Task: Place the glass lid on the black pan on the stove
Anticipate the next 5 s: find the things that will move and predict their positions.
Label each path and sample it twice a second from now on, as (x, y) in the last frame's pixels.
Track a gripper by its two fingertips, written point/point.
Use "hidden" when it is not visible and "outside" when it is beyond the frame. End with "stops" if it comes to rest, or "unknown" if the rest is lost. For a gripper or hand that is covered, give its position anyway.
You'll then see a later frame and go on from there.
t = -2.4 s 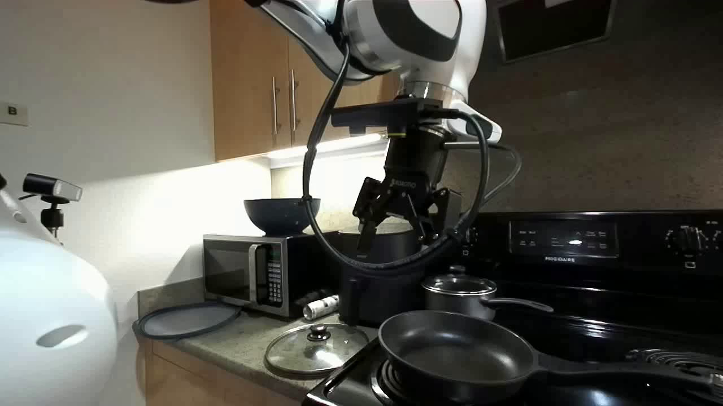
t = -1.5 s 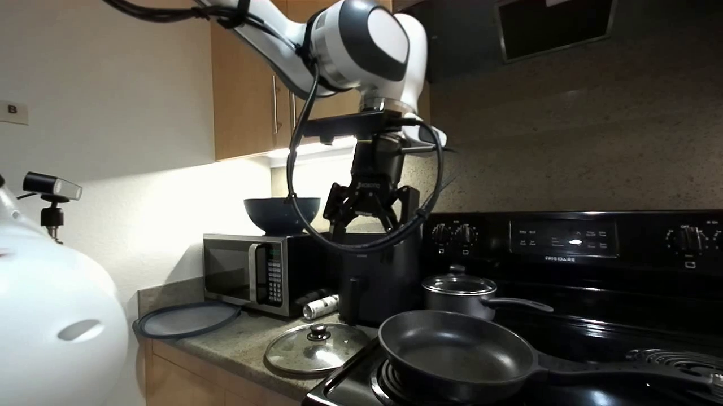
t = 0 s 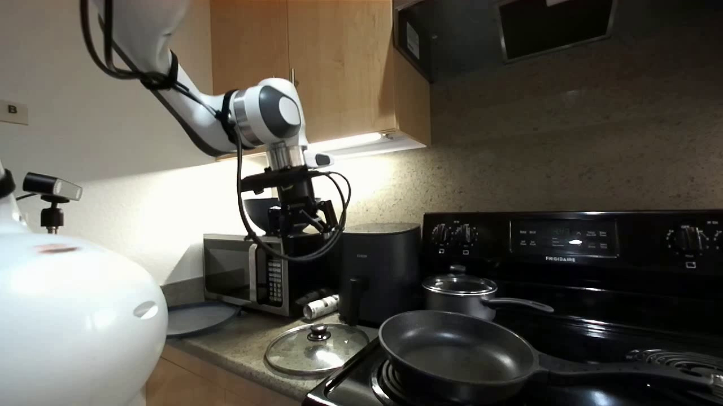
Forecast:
gripper: (326, 250)/(291, 254) (324, 257)/(291, 260) (324, 267)/(293, 268) (335, 290)/(305, 291) (335, 291)/(306, 292) (326, 307)/(297, 307) (322, 319)/(293, 322) (328, 324)/(299, 326) (336, 330)/(307, 331) (337, 331)/(309, 332) (336, 331)/(315, 332)

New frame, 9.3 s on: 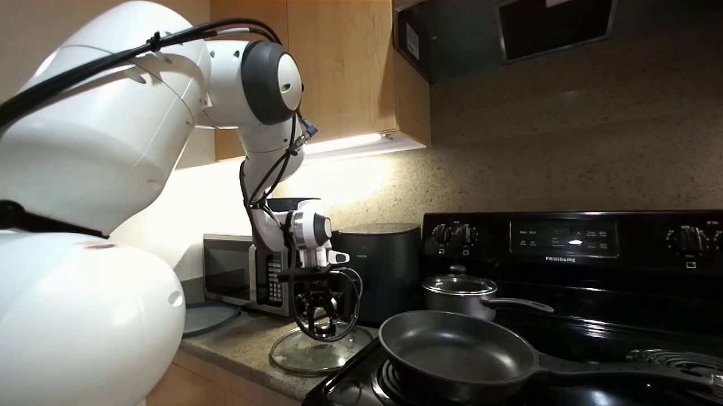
large glass lid with knob: (321, 348) (320, 348) (318, 348) (317, 348) (317, 348) (317, 346) (317, 343) (315, 344) (314, 350) (307, 319) (313, 315)
gripper: (333, 332)/(314, 333) (332, 333)/(313, 332) (328, 328)/(309, 328) (330, 326)/(304, 326) (329, 327)/(310, 327) (328, 329)/(313, 328) (328, 327)/(312, 327) (326, 325)/(311, 324) (326, 330)/(311, 329) (321, 308)/(308, 307) (319, 313)/(305, 312)

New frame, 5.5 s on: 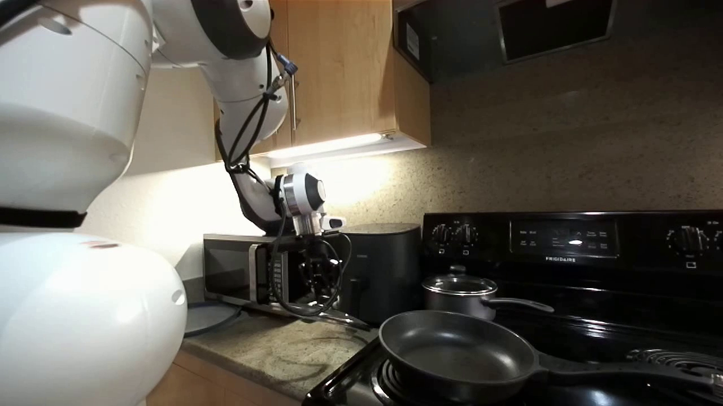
large glass lid with knob: (321, 312) (338, 298) (350, 293) (369, 298) (394, 302) (400, 310) (401, 311) (415, 305) (415, 315) (423, 326) (457, 341)
gripper: (333, 302)/(321, 301) (346, 271)/(336, 270) (357, 273)/(350, 272) (361, 276)/(354, 275) (402, 282)/(399, 277) (404, 288)/(403, 281) (401, 294)/(404, 287) (415, 284)/(424, 279) (405, 294)/(418, 294) (412, 300)/(426, 299) (458, 317)/(467, 316)

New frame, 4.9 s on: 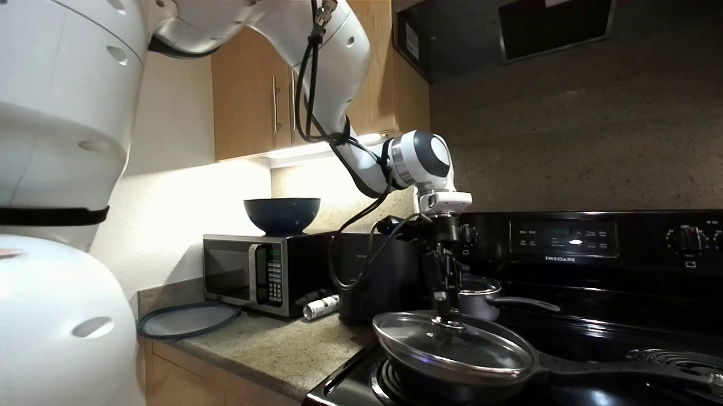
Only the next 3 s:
black frying pan: (480, 358) (489, 361) (481, 357) (472, 352) stops
gripper: (446, 314)/(455, 314) (462, 318)/(471, 317) (446, 314)/(456, 312) (443, 312)/(452, 309) (443, 310)/(450, 306) (432, 310)/(446, 303) (426, 285)/(447, 281)

